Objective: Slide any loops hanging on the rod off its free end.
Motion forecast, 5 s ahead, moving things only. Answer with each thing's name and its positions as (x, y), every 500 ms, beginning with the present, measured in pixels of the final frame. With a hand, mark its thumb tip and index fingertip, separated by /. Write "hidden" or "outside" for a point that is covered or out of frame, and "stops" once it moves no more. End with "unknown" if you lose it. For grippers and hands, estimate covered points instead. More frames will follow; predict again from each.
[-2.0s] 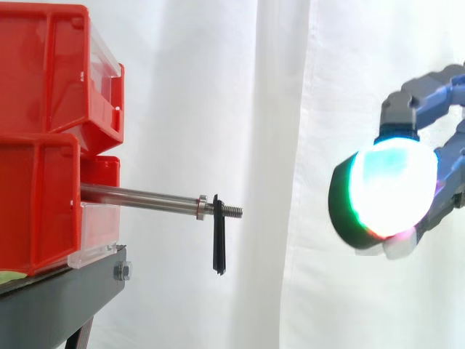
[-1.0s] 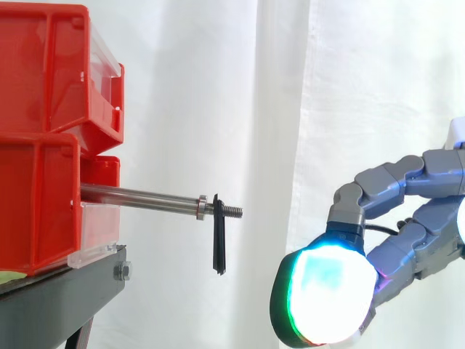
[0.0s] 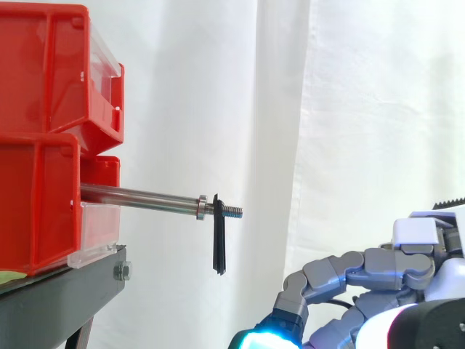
robot hand with glowing fingertips: (361, 343)/(251, 348) (336, 348)/(230, 348) (310, 347)/(210, 348) (273, 339)/(193, 348) (259, 330)/(181, 348) (254, 309)/(172, 348) (248, 290)/(166, 348) (247, 280)/(166, 341) (245, 260)/(167, 326) (239, 241)/(166, 308) (229, 247)/(175, 304)

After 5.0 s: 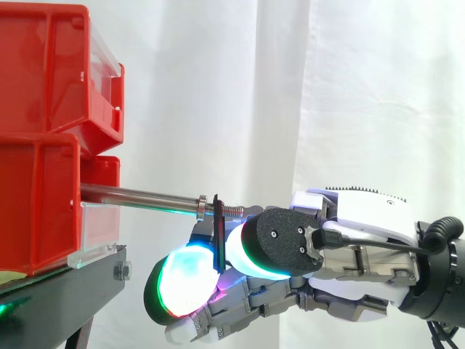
black polygonal loop: (218, 233) (218, 233) (217, 233) (213, 233) (213, 232) (214, 228) (219, 221) (231, 224) (250, 231) (280, 230) (314, 228)
black polygonal loop: (219, 235) (219, 235) (219, 235) (217, 234) (217, 234) (217, 230) (221, 223) (233, 224) (252, 231) (283, 229) (318, 226)
black polygonal loop: (221, 236) (221, 236) (222, 236) (222, 236) (221, 235) (222, 232) (226, 225) (238, 226) (256, 231) (287, 228) (321, 227)
robot hand with glowing fingertips: (230, 247)/(175, 305) (223, 238)/(178, 300) (225, 240)/(185, 304) (221, 249)/(187, 305) (219, 252)/(192, 307) (220, 246)/(194, 303) (226, 236)/(201, 294) (240, 236)/(219, 294) (262, 240)/(244, 297) (297, 237)/(284, 292) (326, 234)/(317, 284)

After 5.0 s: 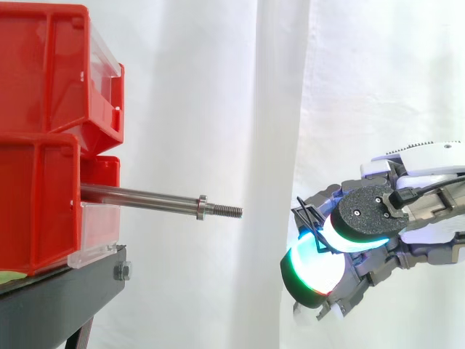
black polygonal loop: (314, 228) (325, 209) (332, 209) (326, 222) hidden hidden hidden hidden hidden hidden hidden
black polygonal loop: (318, 226) (329, 207) (338, 211) (342, 216) (342, 218) (344, 226) (353, 239) (365, 254) (368, 252) (371, 250) (373, 248)
black polygonal loop: (321, 227) (332, 208) (341, 212) (345, 215) (343, 217) (345, 223) (347, 230) (349, 236) (352, 233) (355, 231) (357, 228)
robot hand with glowing fingertips: (326, 234)/(317, 284) (336, 214)/(329, 263) (348, 220)/(334, 263) (352, 219)/(337, 263) (344, 207)/(339, 263) (349, 215)/(342, 266) (356, 224)/(343, 267) (364, 233)/(345, 269) (362, 225)/(346, 267) (359, 216)/(347, 264) (357, 208)/(347, 262)

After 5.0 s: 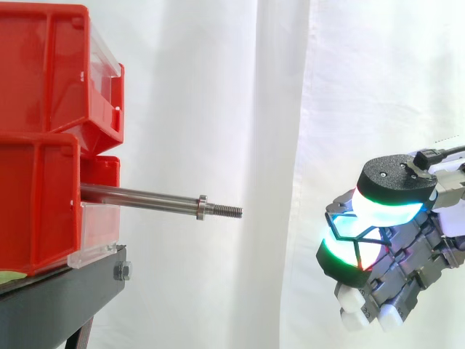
black polygonal loop: (373, 248) (377, 249) (392, 343) hidden hidden hidden hidden hidden hidden hidden hidden
black polygonal loop: (357, 228) (359, 229) (361, 231) (363, 214) (376, 188) (373, 180) (370, 172) stops
robot hand with glowing fingertips: (357, 208)/(347, 262) (349, 200)/(347, 262) (352, 206)/(349, 262) (352, 189)/(350, 244) (365, 163)/(362, 217) (362, 155)/(359, 209) (359, 147)/(355, 201) stops

